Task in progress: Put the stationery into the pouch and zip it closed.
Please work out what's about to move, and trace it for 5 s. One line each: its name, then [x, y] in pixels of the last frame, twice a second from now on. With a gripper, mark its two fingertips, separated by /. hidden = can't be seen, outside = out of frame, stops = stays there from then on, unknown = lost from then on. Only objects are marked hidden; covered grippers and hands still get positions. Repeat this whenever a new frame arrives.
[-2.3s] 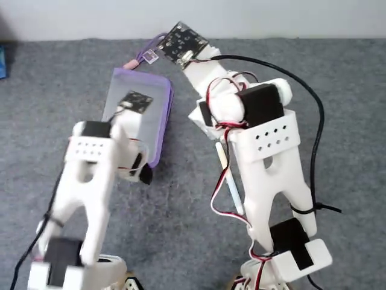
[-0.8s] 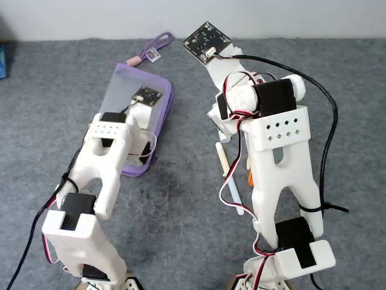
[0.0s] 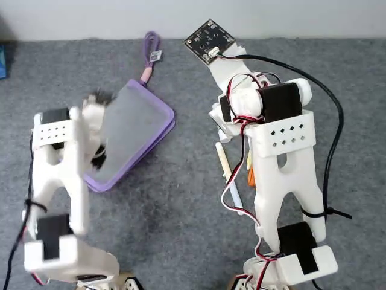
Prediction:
translucent purple zip pouch: [119, 134] [119, 134] [119, 134] [116, 151] [114, 165] [114, 165] [114, 165] [114, 163] [114, 163] [114, 168] [115, 174]
left gripper: [88, 143]/[94, 146] [106, 111]/[113, 112] [122, 88]/[133, 88] [128, 98]/[136, 100] [129, 104]/[135, 106] [113, 98]/[120, 100] [108, 110]/[115, 111] [128, 112]/[134, 114] [116, 109]/[123, 112] [110, 124]/[117, 127] [104, 125]/[112, 128]
right gripper: [222, 121]/[230, 114] [222, 121]/[230, 114] [223, 120]/[232, 114] [223, 120]/[232, 114] [226, 119]/[235, 114] [237, 117]/[247, 113] [239, 117]/[249, 114] [251, 123]/[262, 122] [261, 124]/[273, 123] [259, 124]/[270, 124] [256, 127]/[267, 126]

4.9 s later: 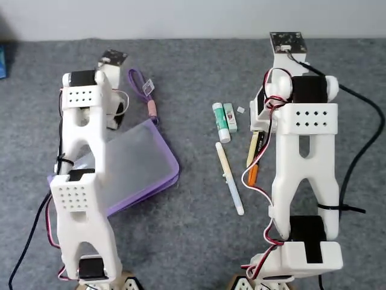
translucent purple zip pouch: [115, 171] [118, 184] [121, 197] [122, 199] [121, 200] [121, 201] [122, 197] [127, 180] [139, 157] [156, 137] [168, 125]
left gripper: [105, 124]/[113, 127] [100, 127]/[107, 130] [95, 130]/[101, 132] [69, 120]/[78, 122] [40, 121]/[50, 120] [34, 122]/[43, 122] [33, 123]/[42, 123] [31, 123]/[40, 122] [34, 123]/[44, 122] [50, 125]/[59, 124] [62, 127]/[71, 127]
right gripper: [259, 124]/[270, 124] [243, 135]/[256, 134] [228, 145]/[242, 144] [186, 145]/[202, 142] [168, 152]/[184, 147] [169, 155]/[179, 151] [168, 145]/[174, 142] [160, 111]/[166, 108] [149, 81]/[156, 76] [134, 71]/[141, 65] [130, 65]/[139, 59]

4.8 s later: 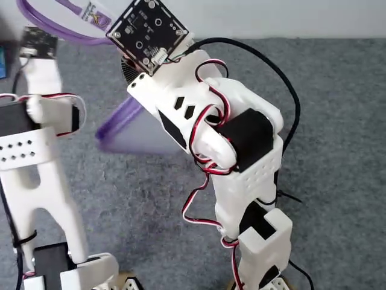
translucent purple zip pouch: [166, 124] [170, 125] [174, 127] [176, 132] [169, 129] [149, 148] [138, 161] [154, 151] [149, 135] [146, 120] [152, 121]
left gripper: [59, 126]/[68, 126] [67, 128]/[76, 129] [72, 131]/[82, 131] [73, 134]/[83, 135] [88, 136]/[98, 137] [97, 113]/[106, 115] [97, 92]/[106, 94] [67, 86]/[76, 86] [43, 101]/[53, 100] [37, 112]/[47, 111] [62, 111]/[71, 110]
right gripper: [125, 65]/[133, 59] [139, 65]/[148, 59] [151, 65]/[161, 59] [154, 63]/[164, 57] [150, 61]/[161, 55] [134, 77]/[144, 70] [121, 91]/[130, 83] [118, 90]/[127, 83] [107, 68]/[117, 61] [112, 53]/[123, 47] [123, 47]/[134, 41]

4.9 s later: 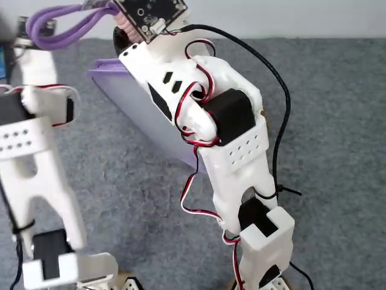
translucent purple zip pouch: [155, 113] [139, 152] [144, 154] [145, 146] [144, 154] [152, 151] [161, 147] [168, 145] [168, 145] [169, 144] [166, 145]
left gripper: [54, 117]/[63, 117] [93, 85]/[102, 85] [93, 85]/[102, 85] [59, 87]/[68, 86] [34, 103]/[43, 103] [43, 115]/[53, 116] [72, 134]/[82, 135] [85, 135]/[95, 136] [120, 138]/[129, 138] [111, 129]/[120, 126] [109, 122]/[118, 118]
right gripper: [127, 41]/[138, 34] [107, 72]/[118, 65] [110, 79]/[119, 72] [103, 90]/[112, 84] [112, 94]/[119, 88] [134, 91]/[141, 86] [151, 83]/[159, 78] [170, 77]/[178, 73] [174, 73]/[182, 70] [173, 68]/[181, 65] [168, 68]/[176, 65]

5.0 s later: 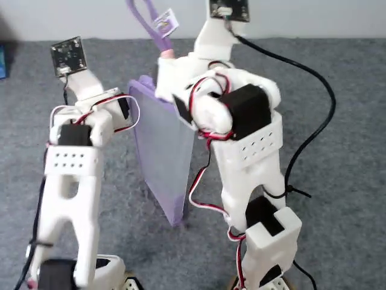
translucent purple zip pouch: [166, 145] [151, 161] [147, 166] [139, 162] [136, 158] [135, 154] [135, 153] stops
left gripper: [109, 122]/[118, 118] [124, 95]/[131, 92] [119, 95]/[127, 94] [82, 98]/[90, 95] [74, 95]/[82, 92] [86, 90]/[94, 85] [121, 76]/[122, 68] [132, 96]/[129, 87] [141, 100]/[137, 90] [145, 97]/[142, 90] [146, 97]/[142, 92]
right gripper: [168, 68]/[176, 65] [141, 83]/[150, 80] [139, 88]/[148, 84] [132, 83]/[140, 80] [131, 78]/[139, 74] [134, 71]/[142, 67] [136, 69]/[143, 65] [139, 67]/[146, 64] [140, 66]/[147, 63] stops

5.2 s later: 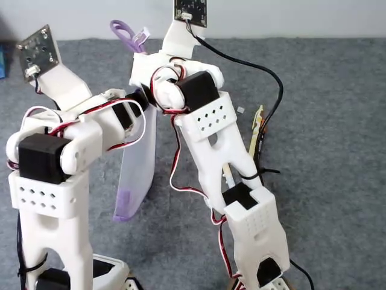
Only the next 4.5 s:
translucent purple zip pouch: [138, 151] [147, 145] [149, 146] [159, 151] [150, 154] [169, 126] [162, 114] [160, 115] [159, 126] [159, 134]
left gripper: [145, 98]/[142, 92] [129, 111]/[132, 107] [114, 113]/[118, 110] [104, 118]/[109, 115] [103, 120]/[108, 117] [99, 112]/[104, 109] [86, 110]/[91, 107] [75, 105]/[80, 102] [65, 98]/[70, 95] [57, 93]/[62, 89]
right gripper: [142, 66]/[150, 63] [146, 60]/[153, 57] [148, 63]/[156, 60] [147, 74]/[156, 71] [142, 69]/[150, 66] [135, 35]/[145, 31] [137, 39]/[148, 34] [136, 47]/[146, 42] [132, 58]/[142, 53] [130, 66]/[138, 62]

